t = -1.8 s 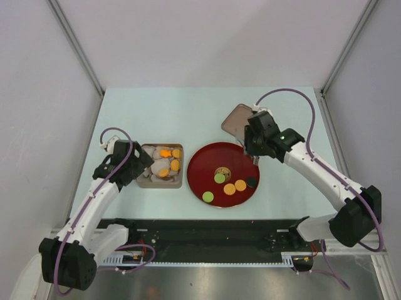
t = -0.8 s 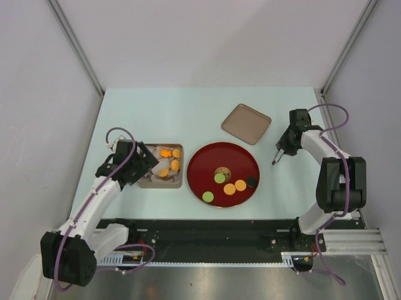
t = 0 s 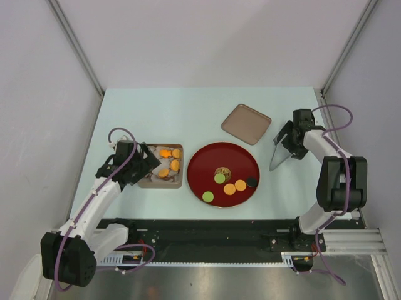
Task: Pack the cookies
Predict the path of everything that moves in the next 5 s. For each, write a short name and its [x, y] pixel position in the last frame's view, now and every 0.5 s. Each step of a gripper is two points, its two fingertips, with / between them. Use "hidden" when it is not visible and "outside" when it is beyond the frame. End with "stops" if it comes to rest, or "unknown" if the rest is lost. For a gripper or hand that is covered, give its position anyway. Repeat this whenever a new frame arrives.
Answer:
rose-gold square tin lid: [246, 124] [246, 124] [246, 124] [244, 123] [236, 125] [221, 118] [205, 140] [201, 144] [206, 134] [194, 144] [195, 160]
robot's left gripper: [142, 175]/[159, 162] [144, 175]/[160, 162] [143, 174]/[160, 162] [143, 175]/[159, 163] [142, 175]/[159, 163] [145, 165]/[162, 153] [171, 143]/[182, 137] [176, 142]/[186, 138] [174, 141]/[184, 137] [180, 140]/[188, 138] [182, 139]/[184, 139]
robot's right gripper: [277, 144]/[292, 155] [262, 133]/[274, 139] [256, 134]/[264, 138] [260, 135]/[260, 135] [256, 130]/[256, 130] [244, 123]/[244, 123] [230, 138]/[230, 138] [225, 141]/[225, 141] [233, 133]/[233, 133] [218, 141]/[218, 141] [224, 137]/[224, 137]

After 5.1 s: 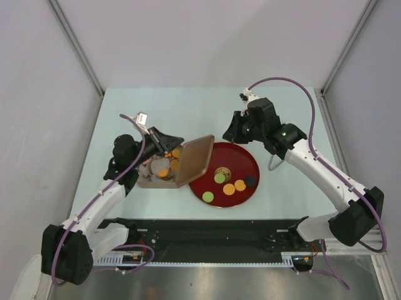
rose-gold square tin lid: [195, 161] [197, 173] [197, 173] [197, 173] [197, 173] [197, 166] [202, 156] [200, 150] [195, 151] [192, 152] [181, 137]
robot's left gripper: [182, 139]/[183, 139] [182, 140]/[184, 139] [174, 144]/[184, 141] [170, 152]/[180, 149] [169, 153]/[180, 150] [169, 153]/[180, 149] [167, 147]/[179, 143] [168, 147]/[180, 143] [177, 146]/[180, 145] [178, 145]/[179, 145] [169, 131]/[171, 131]
robot's right gripper: [224, 136]/[224, 136] [225, 137]/[226, 137] [222, 157]/[230, 157] [216, 164]/[224, 163] [215, 164]/[217, 164] [219, 160]/[219, 160] [225, 149]/[225, 149] [226, 145]/[226, 145] [220, 146]/[220, 146] [216, 143]/[230, 143] [227, 129]/[246, 133]

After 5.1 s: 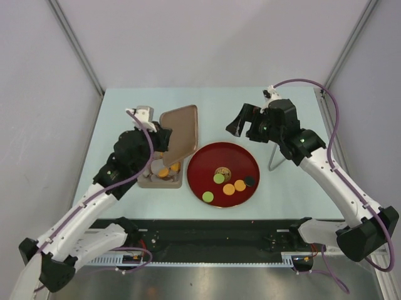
rose-gold square tin lid: [179, 135] [189, 138] [199, 145] [199, 145] [199, 144] [200, 142] [208, 132] [217, 123] [226, 127] [222, 124] [221, 124]
robot's left gripper: [169, 129]/[170, 129] [188, 137]/[189, 138] [209, 149]/[209, 150] [210, 150]/[210, 151] [207, 150]/[208, 151] [204, 149]/[205, 151] [191, 140]/[201, 149] [161, 140]/[179, 148] [122, 145]/[150, 140] [148, 140]/[166, 134] [183, 145]/[188, 139]
robot's right gripper: [227, 128]/[245, 132] [221, 122]/[236, 127] [220, 127]/[234, 132] [214, 132]/[225, 135] [214, 131]/[217, 132] [214, 130]/[216, 131] [230, 115]/[231, 116] [238, 108]/[239, 109] [234, 108]/[235, 109] [233, 104]/[233, 105] [234, 103]/[234, 103]

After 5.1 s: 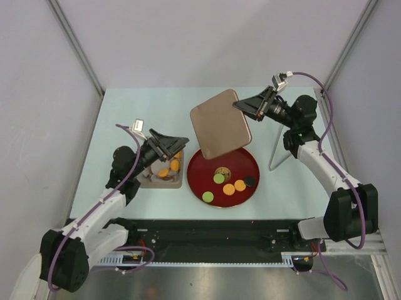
rose-gold square tin lid: [221, 124] [211, 131] [209, 135] [208, 138] [200, 144] [194, 143] [196, 144] [198, 146] [200, 147] [200, 145] [200, 140]
red round plate with cookies: [223, 174] [223, 174] [223, 174] [223, 174] [223, 174] [223, 174] [223, 167] [222, 140] [230, 123] [235, 112] [235, 112]
robot's left gripper: [184, 144]/[187, 138] [189, 139]/[190, 133] [189, 135]/[189, 134] [190, 138]/[190, 138] [178, 140]/[178, 140] [175, 141]/[175, 141] [176, 141]/[177, 141] [180, 144]/[180, 143] [181, 145]/[182, 144] [182, 141]/[182, 141] [181, 136]/[181, 136]
robot's right gripper: [233, 104]/[233, 104] [220, 111]/[220, 111] [219, 112]/[219, 112] [222, 113]/[224, 119] [246, 127]/[255, 134] [253, 152]/[259, 154] [252, 160]/[255, 160] [254, 146]/[254, 146] [263, 127]/[263, 127] [258, 123]/[264, 126] [209, 145]/[215, 146]

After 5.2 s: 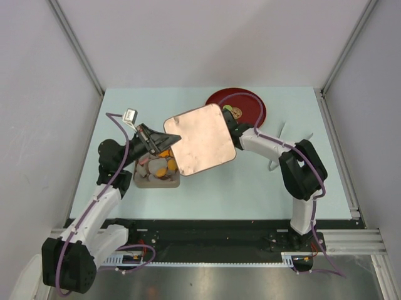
rose-gold square tin lid: [200, 139] [198, 138] [197, 137] [198, 137] [198, 137] [199, 138] [201, 143] [204, 148] [215, 149] [226, 152] [229, 154]
square cookie tin with paper cups: [158, 166] [158, 166] [158, 165] [164, 163] [179, 158] [202, 161] [220, 162] [231, 163] stops
robot's left gripper: [180, 136]/[180, 136] [177, 132]/[176, 132] [175, 134]/[175, 134] [176, 135]/[175, 135] [176, 134]/[176, 134] [177, 134]/[176, 134] [181, 137]/[181, 137] [186, 143]/[186, 142] [199, 145]/[199, 145] [214, 143]/[214, 143] [218, 141]/[218, 140]
robot's right gripper: [201, 149]/[207, 150] [181, 155]/[189, 156] [175, 152]/[182, 152] [186, 151]/[186, 151] [200, 148]/[200, 148] [226, 148]/[226, 148] [252, 151]/[252, 151] [251, 141]/[257, 141] [263, 126]/[270, 128] [264, 138]/[270, 140] [264, 143]/[269, 145]

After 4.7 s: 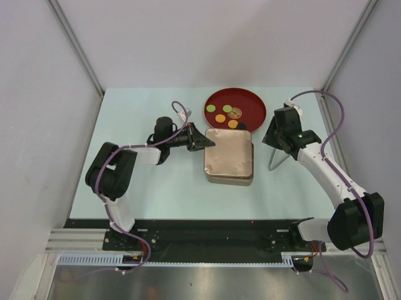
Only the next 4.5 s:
robot's left gripper: [215, 144]/[215, 144] [218, 144]/[219, 143] [217, 147]/[219, 146] [214, 147]/[218, 145] [202, 140]/[209, 139] [203, 132]/[209, 133] [207, 139]/[211, 140] [210, 140]/[213, 140] [211, 142]/[214, 143] [212, 143]/[215, 144]
robot's right gripper: [265, 139]/[271, 141] [264, 144]/[269, 147] [263, 146]/[269, 148] [263, 147]/[268, 149] [262, 146]/[267, 148] [262, 146]/[267, 148] [262, 146]/[267, 148] [261, 148]/[266, 150] [262, 149]/[267, 152] [262, 157]/[262, 157]

